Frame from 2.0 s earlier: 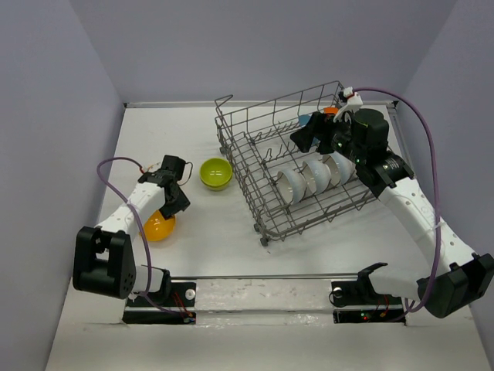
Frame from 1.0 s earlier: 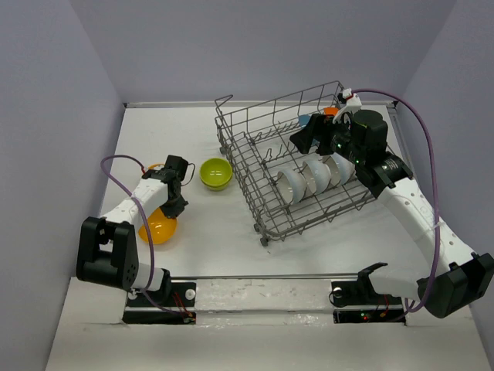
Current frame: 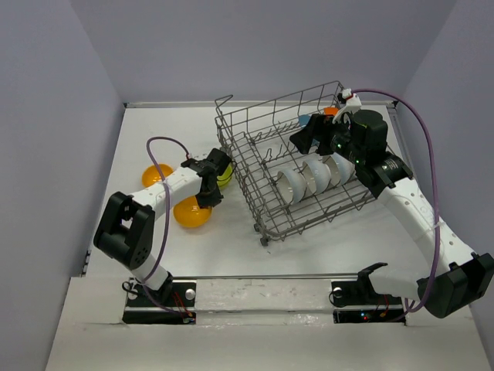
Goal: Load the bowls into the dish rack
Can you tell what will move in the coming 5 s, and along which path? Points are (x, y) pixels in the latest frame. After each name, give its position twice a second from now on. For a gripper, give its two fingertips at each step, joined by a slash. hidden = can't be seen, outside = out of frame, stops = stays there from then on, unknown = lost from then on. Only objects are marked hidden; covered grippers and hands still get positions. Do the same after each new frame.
large yellow-orange bowl: (192, 211) (193, 211) (193, 210) (194, 210) (196, 209) (201, 207) (196, 203) (189, 172) (199, 124) (218, 107) (227, 108)
robot's left gripper: (208, 207)/(213, 205) (202, 207)/(215, 203) (179, 223)/(194, 213) (176, 224)/(190, 213) (180, 227)/(191, 218) (186, 218)/(188, 217) (180, 214)/(181, 214) (173, 184)/(174, 184) (181, 125)/(181, 125) (204, 115)/(204, 114) (210, 115)/(210, 115)
robot's right gripper: (290, 137)/(311, 135) (290, 137)/(311, 135) (289, 138)/(311, 135) (289, 138)/(310, 135) (289, 140)/(310, 137) (289, 140)/(310, 137) (287, 141)/(308, 139) (279, 130)/(297, 128) (249, 100)/(269, 95) (234, 103)/(254, 99) (239, 103)/(248, 102)

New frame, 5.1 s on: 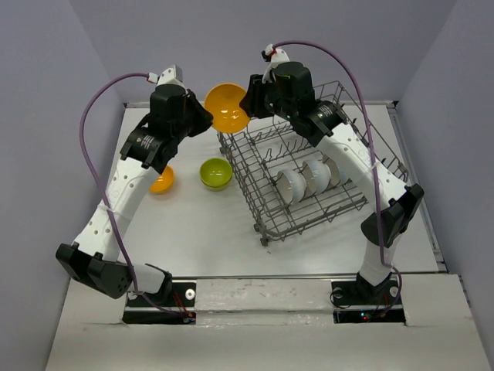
large yellow-orange bowl: (228, 108) (229, 108) (254, 93) (285, 84) (305, 92) (298, 106) (290, 115) (294, 116) (295, 117) (293, 122) (293, 123)
robot's left gripper: (211, 116)/(211, 115) (212, 115)/(212, 115) (205, 105)/(225, 97) (187, 93)/(211, 83) (187, 99)/(209, 90) (191, 99)/(212, 90) (192, 100)/(214, 91) (194, 102)/(216, 93) stops
robot's right gripper: (240, 103)/(247, 102) (245, 103)/(245, 103) (254, 96)/(254, 96) (322, 66)/(322, 66) (310, 83)/(310, 83) (303, 97)/(303, 97) (296, 104)/(296, 104) (298, 104)/(298, 104) (298, 106)/(298, 106) (295, 110)/(295, 110) (295, 110)/(295, 110)

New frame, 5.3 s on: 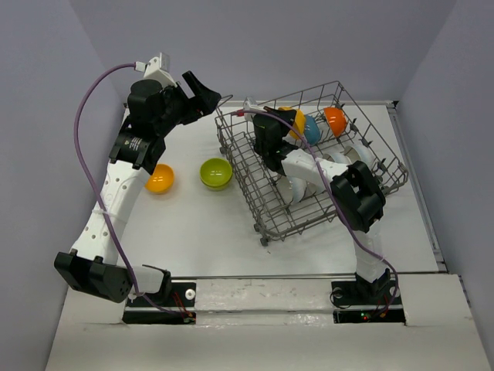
large yellow-orange bowl: (293, 123) (295, 119) (291, 121) (289, 122) (290, 123) (289, 126) (288, 129) (285, 134) stops
robot's left gripper: (198, 103)/(219, 95) (201, 105)/(222, 97) (202, 105)/(223, 97) (202, 105)/(223, 97) (203, 105)/(224, 97) (204, 106)/(225, 98) stops
robot's right gripper: (295, 110)/(295, 110) (296, 107)/(296, 107) (295, 106)/(295, 106) (291, 109)/(291, 109) (292, 111)/(292, 111) (291, 113)/(291, 113) (290, 115)/(290, 115) (288, 120)/(290, 116) (283, 126)/(292, 113) (279, 127)/(290, 113) (281, 103)/(302, 89)

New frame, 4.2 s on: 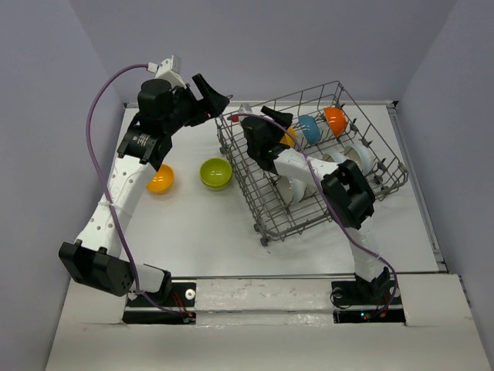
robot's left gripper: (207, 107)/(228, 99) (207, 107)/(228, 100) (204, 110)/(226, 102) (184, 136)/(206, 125) (177, 164)/(196, 150) (184, 177)/(202, 164) (188, 180)/(201, 170) (177, 181)/(190, 170) (137, 186)/(147, 172) (132, 196)/(140, 182) (128, 190)/(138, 178)
robot's right gripper: (283, 127)/(291, 114) (278, 119)/(292, 106) (296, 90)/(324, 79) (323, 110)/(355, 111) (302, 139)/(329, 139) (304, 138)/(332, 138) (302, 140)/(329, 140) (280, 145)/(305, 140) (267, 145)/(290, 138) stops

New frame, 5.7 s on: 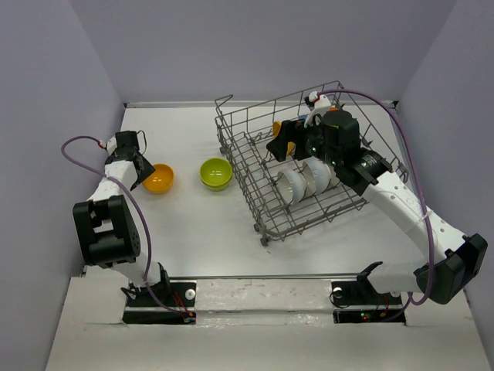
small yellow-orange bowl: (158, 179) (157, 179) (158, 177) (162, 173) (165, 167) (176, 163) (186, 162) (187, 163) (190, 164) stops
robot's left gripper: (135, 184)/(147, 175) (137, 187)/(145, 181) (143, 185)/(144, 184) (150, 180)/(150, 180) (145, 168)/(145, 168) (161, 166)/(161, 166) (169, 164)/(169, 164) (171, 165)/(171, 165) stops
robot's right gripper: (266, 146)/(289, 139) (266, 146)/(289, 139) (266, 147)/(289, 139) (245, 156)/(267, 141) (201, 175)/(213, 150) (190, 190)/(193, 168) (177, 215)/(176, 194) (177, 191)/(178, 174) (177, 189)/(178, 173) (178, 185)/(179, 174) (180, 181)/(180, 174)

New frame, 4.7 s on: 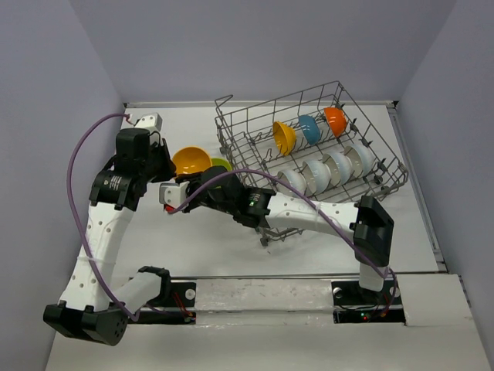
small yellow-orange bowl: (191, 165) (192, 163) (196, 159) (204, 149) (212, 140) (310, 76) (272, 92) (281, 91) (274, 104) (262, 113) (254, 124)
robot's left gripper: (175, 166)/(175, 166) (174, 164)/(174, 164) (173, 163)/(173, 163) (167, 159)/(176, 158) (151, 151)/(171, 148) (149, 151)/(169, 147) (148, 150)/(168, 146) (149, 150)/(169, 147) (174, 136)/(191, 132) (183, 123)/(199, 119) (183, 123)/(199, 119)
robot's right gripper: (178, 184)/(179, 174) (180, 180)/(180, 176) (180, 179)/(180, 175) (183, 181)/(184, 177) (196, 152)/(197, 149) (280, 76)/(283, 74) (263, 88)/(264, 87) (276, 87)/(276, 87) (272, 92)/(272, 93) (256, 102)/(256, 103) (245, 117)/(246, 118)

